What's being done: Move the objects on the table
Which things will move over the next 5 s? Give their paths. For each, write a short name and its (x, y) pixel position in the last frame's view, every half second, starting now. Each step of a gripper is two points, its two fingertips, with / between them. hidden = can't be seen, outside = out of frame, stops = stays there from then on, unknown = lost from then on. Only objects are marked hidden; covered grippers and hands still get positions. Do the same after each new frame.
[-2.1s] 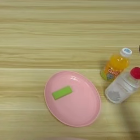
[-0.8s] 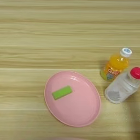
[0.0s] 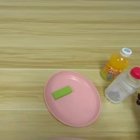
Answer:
scissors with yellow and black handles: hidden (139, 101) (138, 103) (138, 103) (138, 103) (138, 103) (138, 103) (138, 103) (138, 103) (138, 103) hidden
black robot gripper: (138, 93)/(139, 93) (136, 96)/(139, 94) (133, 95)/(135, 94) (131, 95)/(134, 94) (129, 95)/(132, 93) (127, 99)/(138, 95) (117, 101)/(139, 92) (113, 85)/(139, 78) (112, 78)/(138, 72) (110, 75)/(136, 69) (109, 75)/(135, 69)

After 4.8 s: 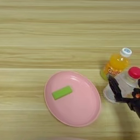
clear water bottle with red cap: (121, 86) (121, 86) (121, 86) (122, 86) (118, 82) (107, 73) (89, 62) (52, 55) (29, 59) (26, 66) (27, 67)
black robot gripper: (109, 75)/(135, 69) (108, 74)/(135, 68) (110, 75)/(133, 70) (112, 75)/(132, 70) (108, 72)/(127, 67) (97, 63)/(116, 58) (78, 54)/(97, 49) (42, 51)/(57, 43) (18, 57)/(32, 49) (16, 64)/(30, 56) (17, 64)/(31, 56)

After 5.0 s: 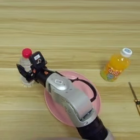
black robot gripper: (17, 64)/(31, 56) (16, 67)/(35, 55) (16, 67)/(36, 56) (19, 72)/(39, 60) (28, 73)/(49, 62) (43, 72)/(64, 63) (64, 61)/(88, 55) (95, 48)/(123, 48) (110, 47)/(138, 49) (110, 50)/(136, 52) (107, 53)/(133, 55)

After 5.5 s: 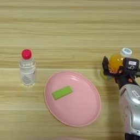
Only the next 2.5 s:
orange juice bottle with white cap: (116, 65) (116, 65) (111, 63) (99, 59) (92, 57) (92, 57)
black robot gripper: (105, 56)/(129, 58) (106, 56)/(126, 58) (102, 55)/(120, 56) (90, 53)/(108, 54) (82, 52)/(101, 53) (78, 55)/(99, 55)

